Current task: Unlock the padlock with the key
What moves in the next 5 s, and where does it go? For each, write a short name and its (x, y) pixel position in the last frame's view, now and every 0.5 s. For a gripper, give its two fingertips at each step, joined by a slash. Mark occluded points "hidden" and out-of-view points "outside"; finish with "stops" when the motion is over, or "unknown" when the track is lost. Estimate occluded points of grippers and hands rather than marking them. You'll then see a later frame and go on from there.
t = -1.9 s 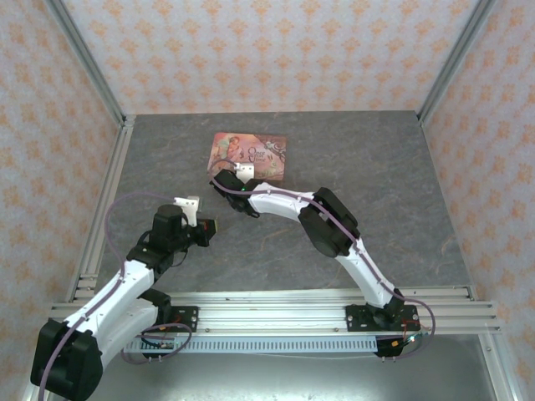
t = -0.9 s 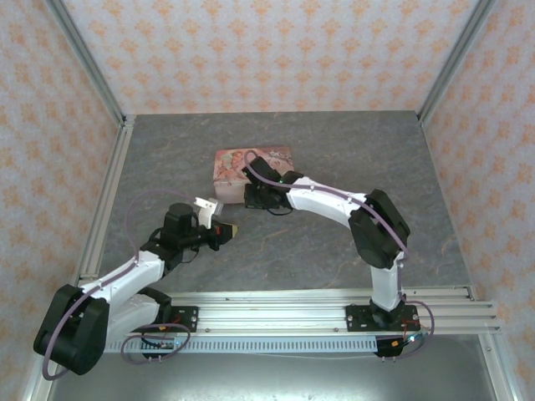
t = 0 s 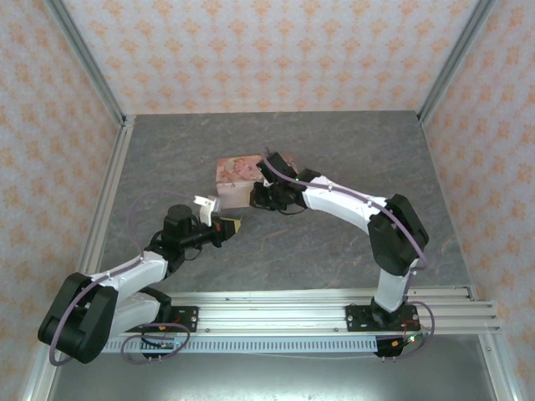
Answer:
robot's left gripper: (239, 222)/(239, 222) (234, 226)/(234, 226) (233, 227)/(233, 227) (232, 229)/(232, 229) (231, 228)/(231, 228) (231, 227)/(231, 227) (233, 229)/(233, 229) (247, 227)/(247, 227) (250, 220)/(250, 220) (247, 215)/(247, 216) (250, 210)/(250, 211)
robot's right gripper: (253, 202)/(257, 202) (259, 219)/(266, 219) (260, 215)/(274, 214) (255, 211)/(269, 209) (256, 210)/(268, 208) (260, 209)/(265, 208) (259, 205)/(263, 205) (259, 201)/(262, 202) stops

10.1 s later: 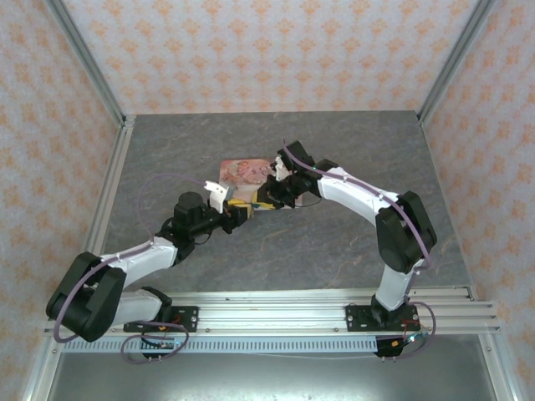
pink illustrated box: (261, 184) (261, 184) (261, 184) (261, 184) (261, 183) (261, 182) (262, 181) (262, 180) (261, 179) (256, 178) (246, 176)
robot's left gripper: (245, 203)/(250, 207) (241, 211)/(248, 214) (246, 213)/(250, 215) (250, 208)/(252, 209) (250, 206)/(254, 208) (251, 207)/(253, 208) (250, 207)/(251, 207) (251, 206)/(252, 206) (251, 205)/(251, 205) (247, 211)/(247, 211) (244, 216)/(244, 216)
robot's right gripper: (257, 202)/(260, 204) (257, 202)/(260, 203) (257, 202)/(259, 203) (256, 202)/(259, 204) (257, 201)/(259, 202) (257, 201)/(259, 202) (256, 200)/(258, 201) (256, 199)/(259, 201) (256, 198)/(258, 200) (252, 203)/(254, 205) (247, 206)/(250, 207)

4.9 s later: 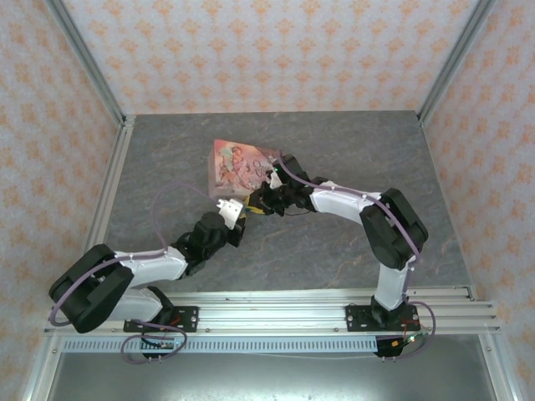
small metal key: (244, 214) (247, 215) (250, 217) (251, 219) stops
robot's left gripper: (244, 216)/(244, 216) (245, 217)/(245, 217) (249, 218)/(249, 218) (252, 225)/(252, 225) stops
robot's right gripper: (247, 206)/(250, 208) (248, 207)/(251, 208) (251, 208)/(255, 210) (247, 207)/(255, 211) (255, 211)/(265, 216) (254, 209)/(266, 215) (248, 204)/(259, 211) (248, 204)/(258, 211) (248, 206)/(259, 213) stops

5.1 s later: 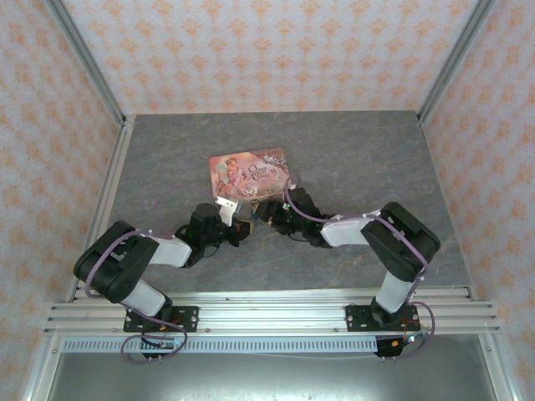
pink illustrated box: (251, 180) (251, 180) (251, 180) (251, 180) (251, 180) (250, 179) (251, 180) (252, 181) (260, 185) stops
robot's left gripper: (253, 224)/(253, 224) (252, 224)/(252, 224) (254, 225)/(254, 225) (253, 224)/(253, 224) (253, 224)/(253, 224) (253, 224)/(253, 224) (252, 224)/(254, 225) (239, 220)/(247, 224) (235, 221)/(242, 222) stops
robot's right gripper: (256, 211)/(266, 218) (267, 220)/(278, 227) (258, 216)/(268, 223) (254, 213)/(263, 220) (248, 211)/(257, 218) (248, 212)/(253, 216) (254, 215)/(257, 217) (260, 217)/(264, 216) (274, 220)/(276, 219) (279, 216)/(280, 215) (280, 214)/(281, 213)

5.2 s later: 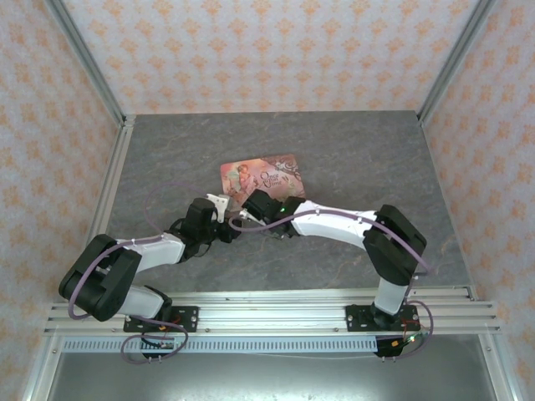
pink illustrated box: (262, 186) (260, 184) (257, 182) (254, 179) stops
robot's left gripper: (235, 222)/(241, 224) (228, 222)/(235, 224) (217, 225)/(225, 225) (215, 225)/(223, 225) (208, 224)/(219, 223) (181, 222)/(209, 216) (180, 230)/(209, 223) (182, 232)/(210, 225) (176, 185)/(209, 184) (164, 188)/(195, 188) (163, 193)/(193, 192)
robot's right gripper: (275, 217)/(276, 216) (271, 211)/(271, 210) (265, 208)/(265, 207) (256, 202)/(257, 201) (247, 202)/(248, 201) (256, 209)/(257, 208) (272, 234)/(273, 234) (278, 232)/(290, 232) (307, 187)/(338, 192) (377, 190)/(406, 202) (374, 187)/(402, 198)

